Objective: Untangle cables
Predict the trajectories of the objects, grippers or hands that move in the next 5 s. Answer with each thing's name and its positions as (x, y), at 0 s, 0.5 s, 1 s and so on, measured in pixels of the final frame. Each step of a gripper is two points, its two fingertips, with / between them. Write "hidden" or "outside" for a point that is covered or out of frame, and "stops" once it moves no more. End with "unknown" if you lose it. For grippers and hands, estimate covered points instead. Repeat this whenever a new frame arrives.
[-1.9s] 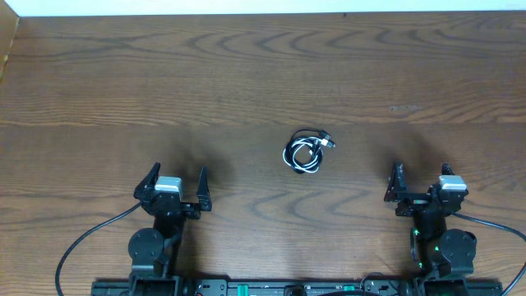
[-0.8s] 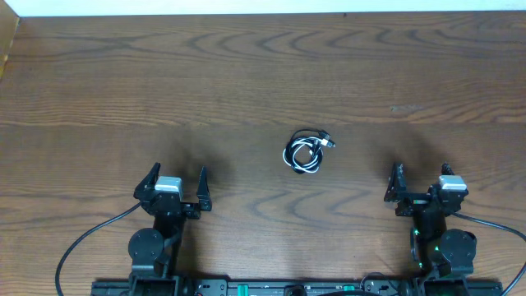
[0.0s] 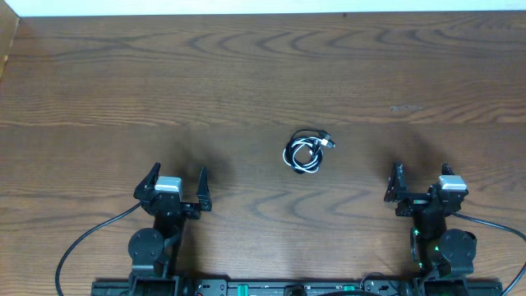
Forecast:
white cable: (305, 153) (305, 153) (305, 153) (305, 153) (305, 153) (305, 153) (305, 153) (305, 153) (306, 154) (307, 159) (308, 171)
black cable: (306, 149) (306, 149) (306, 149) (306, 149) (306, 149) (306, 149) (306, 149) (306, 149) (306, 150) (307, 154) (311, 166)
robot's left gripper: (161, 164)/(204, 169) (161, 164)/(204, 169) (161, 165)/(203, 168) (164, 169)/(205, 171) (182, 153)/(222, 157) (202, 147)/(241, 156) (216, 114)/(254, 119) (264, 138)/(294, 146) (281, 157)/(299, 164) (286, 166)/(296, 170) (287, 172)/(290, 173)
robot's right gripper: (396, 164)/(441, 166) (395, 164)/(440, 166) (387, 166)/(430, 165) (378, 169)/(417, 170) (367, 160)/(404, 161) (362, 154)/(400, 151) (360, 154)/(397, 150) (360, 155)/(397, 151) (360, 155)/(397, 151) stops

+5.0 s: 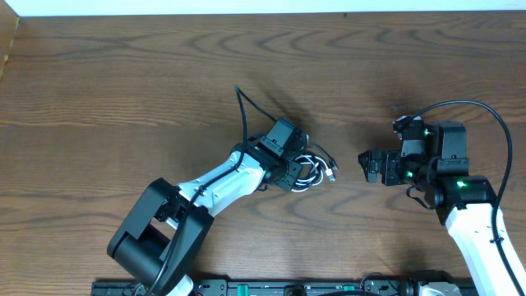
white cable: (308, 171) (311, 171) (312, 170) (313, 170) (313, 170) (316, 173) (330, 187) (329, 186) (328, 185) (329, 176) (328, 176)
black cable: (311, 166) (314, 167) (315, 166) (315, 166) (316, 167) (317, 169) (330, 183) (328, 182) stops
robot's left gripper: (287, 172)/(290, 173) (284, 167)/(295, 174) (292, 161)/(303, 168) (295, 157)/(306, 164) (293, 160)/(301, 165) (301, 163)/(302, 164) (318, 179)/(319, 179) (321, 182)/(322, 182) (317, 176)/(318, 177) (288, 161)/(290, 162) (290, 177)/(305, 184)
robot's right gripper: (360, 157)/(396, 155) (354, 161)/(388, 159) (353, 161)/(388, 159) (353, 161)/(388, 159) (353, 161)/(388, 160) (353, 162)/(387, 160) (343, 168)/(375, 167) (336, 178)/(359, 178) (343, 184)/(343, 184) stops

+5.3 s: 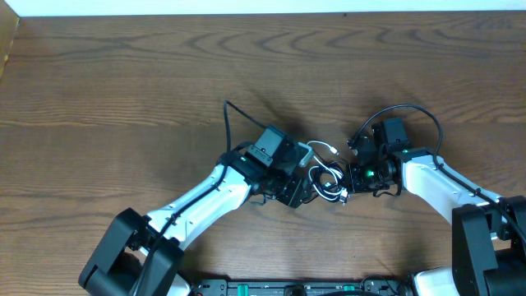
white cable: (327, 177) (327, 177) (327, 178) (326, 178) (326, 177) (323, 176) (323, 176) (324, 176) (323, 174) (322, 173) (317, 170)
robot's left gripper: (295, 187)/(311, 196) (306, 178)/(321, 188) (312, 185)/(313, 185) (301, 160)/(309, 163) (300, 175)/(317, 183) (283, 172)/(302, 179) (280, 169)/(300, 176) (302, 164)/(304, 164) (303, 137)/(320, 144) (279, 159)/(300, 163) (280, 149)/(299, 152)

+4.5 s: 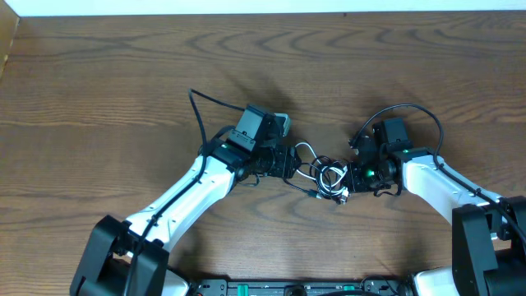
white cable: (322, 173) (317, 170) (312, 168) (310, 166) (311, 165) (313, 163) (315, 162) (318, 163) (320, 162) (315, 158) (307, 157)
black cable: (323, 179) (323, 180) (324, 181) (322, 183) (318, 185) (315, 185) (315, 185) (314, 184) (310, 183) (303, 182) (300, 183)
robot's left gripper: (279, 159)/(300, 163) (280, 149)/(299, 152) (291, 162)/(292, 162) (257, 117)/(258, 117) (211, 93)/(218, 93) (229, 120)/(239, 119) (287, 152)/(302, 156) (310, 164)/(326, 171) (318, 178)/(319, 179) (312, 171)/(313, 172) (313, 170)/(314, 170)
robot's right gripper: (345, 182)/(345, 182) (345, 182)/(345, 182) (345, 182)/(345, 182) (345, 183)/(345, 183) (345, 183)/(345, 183) (345, 183)/(345, 183) (345, 183)/(345, 183) (346, 183)/(346, 183) (358, 177)/(358, 177) (368, 137)/(374, 136) (350, 159)/(358, 158)

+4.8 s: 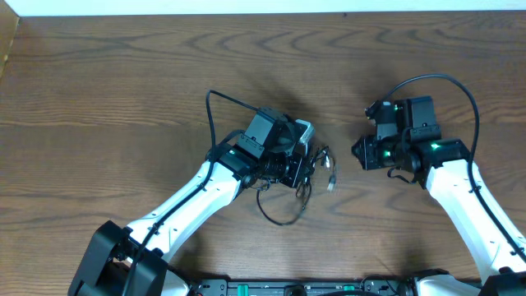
white cable: (306, 156) (308, 159) (311, 163) (310, 164) (309, 168) (310, 176) (305, 172) (301, 168) (297, 165) (292, 161) (274, 162)
black cable: (300, 181) (301, 187) (302, 194) (302, 196) (301, 198) (304, 205) (303, 197) (302, 189) (299, 184) (293, 178) (277, 180)
robot's left gripper: (312, 170)/(313, 171) (316, 170)/(319, 171) (298, 167)/(313, 174) (292, 164)/(307, 171) (291, 165)/(307, 172) (289, 167)/(305, 174) (286, 171)/(302, 178) (291, 163)/(307, 170) (295, 157)/(310, 164) (288, 154)/(303, 161) (254, 157)/(263, 160)
robot's right gripper: (353, 150)/(361, 149) (347, 158)/(356, 157) (346, 159)/(356, 158) (323, 169)/(332, 169) (321, 177)/(330, 179) (336, 192)/(336, 192) (312, 163)/(312, 163) (309, 158)/(309, 158) (309, 157)/(309, 157) (304, 154)/(304, 154) (304, 155)/(304, 155)

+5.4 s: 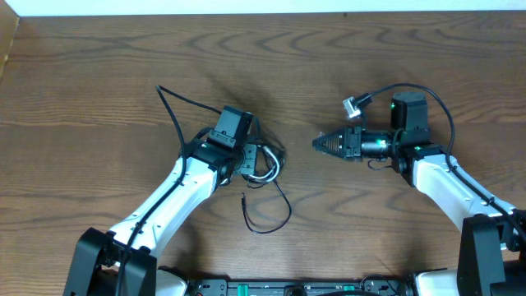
white cable: (257, 164) (284, 164) (282, 165) (279, 166) (278, 167) (285, 173) (288, 174) (290, 175) (290, 176) (297, 178) (305, 180)
black cable: (265, 181) (296, 173) (293, 173) (289, 173) (288, 174) (293, 180) (296, 181) (298, 181) (299, 181) (305, 184) (313, 187)
robot's left gripper: (243, 154)/(244, 154) (279, 153)/(281, 153) (285, 151)/(286, 151) (280, 151)/(281, 151) (271, 151)/(272, 152) (283, 158)/(284, 158) (283, 158)/(284, 158) (282, 159)/(284, 159) (283, 160)/(284, 161) (306, 162)/(307, 163) (316, 167)/(317, 168)
robot's right gripper: (314, 144)/(314, 144) (305, 166)/(311, 166) (317, 170)/(318, 170) (330, 176)/(336, 175) (314, 164)/(325, 157) (302, 173)/(307, 167) (313, 168)/(313, 168) (380, 161)/(380, 161) (367, 154)/(379, 154) (341, 157)/(357, 152) (343, 149)/(350, 147)

